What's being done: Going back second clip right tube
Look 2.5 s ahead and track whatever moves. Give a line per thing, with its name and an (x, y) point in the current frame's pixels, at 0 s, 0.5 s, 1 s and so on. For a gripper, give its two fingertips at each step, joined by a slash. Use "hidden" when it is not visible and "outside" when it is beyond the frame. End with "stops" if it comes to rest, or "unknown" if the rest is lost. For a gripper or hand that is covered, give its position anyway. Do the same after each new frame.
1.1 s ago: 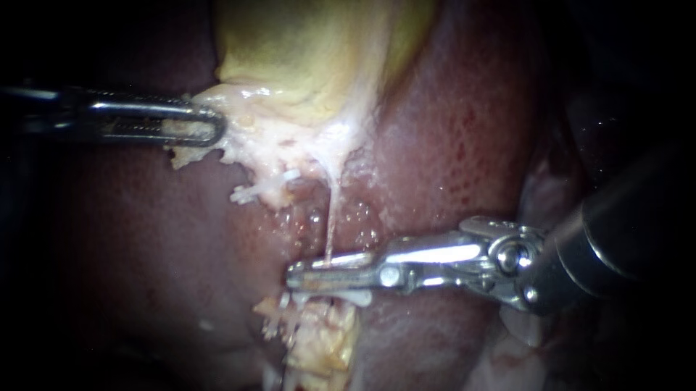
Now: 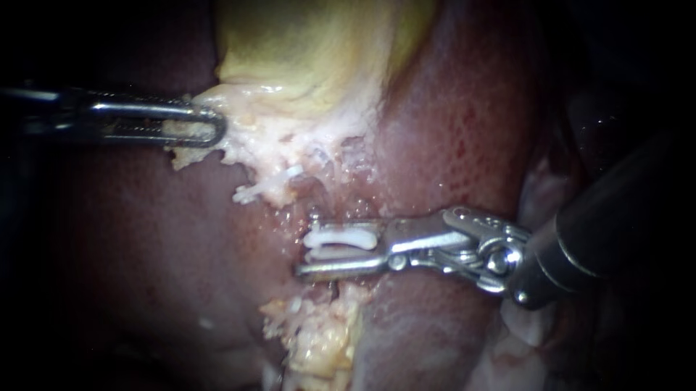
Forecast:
right gripper: (309, 230)/(297, 270) (322, 224)/(309, 268) (333, 224)/(315, 268) (341, 216)/(322, 254) (375, 202)/(370, 260) (413, 187)/(415, 256)

